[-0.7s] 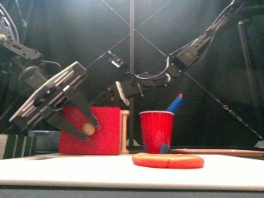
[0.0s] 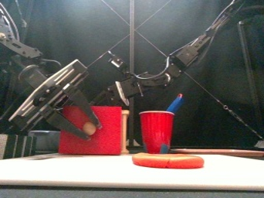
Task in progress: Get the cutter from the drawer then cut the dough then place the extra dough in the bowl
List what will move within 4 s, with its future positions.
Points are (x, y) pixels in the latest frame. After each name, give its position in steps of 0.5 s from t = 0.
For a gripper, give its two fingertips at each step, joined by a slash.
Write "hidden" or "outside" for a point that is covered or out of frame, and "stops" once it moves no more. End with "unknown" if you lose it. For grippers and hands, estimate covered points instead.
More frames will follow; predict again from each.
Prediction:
robot's left gripper: (76, 132)/(93, 114) (72, 135)/(96, 109) (45, 107)/(69, 79) (74, 53)/(71, 26) (72, 53)/(71, 37) (70, 51)/(69, 37) (70, 50)/(67, 37) (70, 50)/(67, 37) (69, 52)/(66, 39)
robot's right gripper: (89, 105)/(89, 105) (89, 105)/(89, 105) (89, 105)/(89, 105) (87, 93)/(87, 94) (94, 78)/(94, 78) (97, 84)/(102, 91) (97, 100)/(101, 104) (97, 112)/(101, 115) (95, 112)/(97, 113)

